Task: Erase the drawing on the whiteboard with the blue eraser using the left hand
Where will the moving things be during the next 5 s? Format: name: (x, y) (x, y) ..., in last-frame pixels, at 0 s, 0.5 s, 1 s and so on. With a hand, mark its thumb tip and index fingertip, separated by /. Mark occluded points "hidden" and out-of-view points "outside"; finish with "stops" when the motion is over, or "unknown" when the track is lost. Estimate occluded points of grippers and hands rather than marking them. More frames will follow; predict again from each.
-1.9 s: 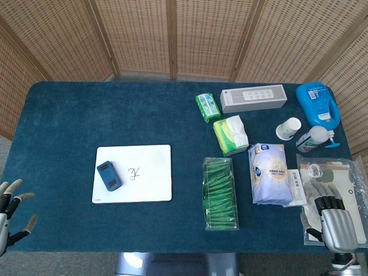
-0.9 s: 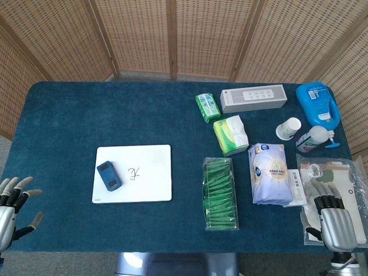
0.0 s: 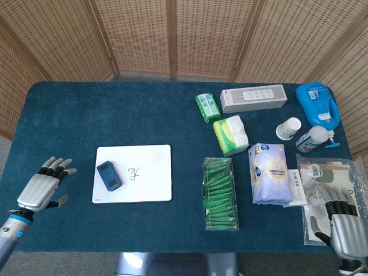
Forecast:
blue eraser: (109, 176) (109, 176) (110, 176) (111, 175) (113, 175) (119, 167) (128, 165) (134, 170) (136, 178) (133, 175) (132, 173)
left robot hand: (67, 196)/(76, 170) (91, 185)/(101, 162) (100, 183)/(110, 162) (107, 182)/(116, 163) (108, 182)/(117, 164) (115, 174)/(123, 156) (124, 172)/(132, 154) (130, 178)/(139, 159) (131, 185)/(141, 168) (129, 182)/(139, 165) (128, 181)/(138, 163)
right robot hand: (312, 217)/(318, 186) (322, 218)/(330, 188) (327, 219)/(336, 189) (330, 220)/(339, 190) (332, 221)/(341, 191) (331, 221)/(341, 191) (334, 221)/(344, 192) (335, 222)/(346, 192) stops

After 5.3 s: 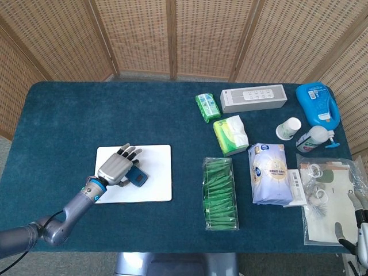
blue eraser: (133, 174) (134, 173) (131, 166) (129, 164) (130, 172) (131, 171) (133, 168) (131, 173) (131, 172) (134, 170) (134, 175)
left robot hand: (129, 181)/(139, 164) (130, 180)/(140, 163) (127, 173)/(137, 156) (126, 171)/(135, 154) (125, 179)/(136, 162) (127, 178)/(138, 161) (129, 175)/(139, 158) (127, 180)/(137, 162) (127, 179)/(137, 162) (130, 177)/(140, 160) (130, 182)/(140, 164)

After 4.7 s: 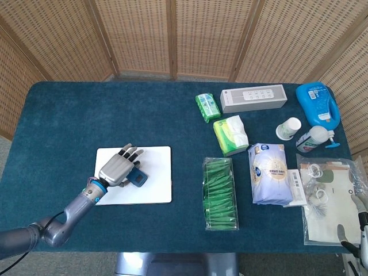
blue eraser: (133, 175) (135, 175) (139, 169) (135, 184) (132, 186) (129, 186) (129, 186) (129, 186) (130, 186) (132, 179) (132, 177)
left robot hand: (129, 182)/(140, 164) (130, 182)/(141, 164) (135, 176)/(146, 159) (130, 191)/(142, 174) (127, 193)/(139, 176) (124, 192)/(136, 175) (124, 193)/(135, 175) (124, 193)/(136, 175) (125, 193)/(137, 175) (128, 186)/(138, 168) (128, 184)/(138, 166)

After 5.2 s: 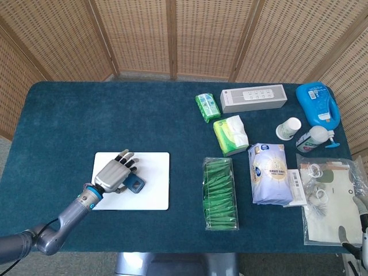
blue eraser: (131, 181) (124, 189) (129, 183) (136, 177) (128, 186) (136, 194) (138, 188) (130, 181) (133, 186) (135, 187) (130, 183)
left robot hand: (126, 187)/(136, 170) (120, 196)/(131, 179) (124, 190)/(135, 173) (132, 183)/(143, 166) (124, 193)/(135, 176) (131, 201)/(143, 186) (133, 195)/(144, 178) (126, 187)/(137, 170) (128, 194)/(140, 176) (131, 194)/(143, 177) (126, 190)/(137, 173)

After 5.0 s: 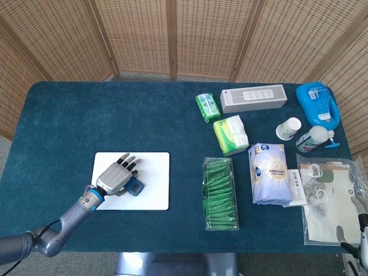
blue eraser: (130, 183) (136, 186) (136, 184) (133, 185) (137, 192) (141, 195) (132, 189) (127, 188) (128, 187) (127, 182) (127, 179)
left robot hand: (126, 190)/(137, 173) (131, 193)/(143, 176) (131, 191)/(143, 174) (128, 193)/(140, 176) (132, 200)/(144, 183) (136, 203)/(148, 186) (128, 197)/(140, 180) (123, 196)/(135, 179) (124, 195)/(136, 177) (124, 190)/(134, 172) (124, 187)/(133, 169)

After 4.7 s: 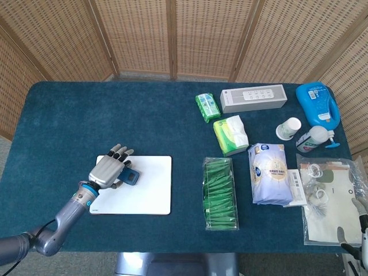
blue eraser: (124, 174) (129, 182) (128, 182) (127, 180) (133, 188) (135, 183) (134, 180) (129, 188) (127, 192) (134, 191) (138, 194)
left robot hand: (122, 182)/(131, 164) (125, 189)/(135, 172) (124, 189)/(134, 172) (124, 188)/(134, 170) (129, 196)/(140, 179) (131, 190)/(142, 174) (131, 188)/(141, 171) (125, 195)/(136, 178) (122, 199)/(134, 182) (130, 197)/(141, 181) (134, 201)/(146, 185)

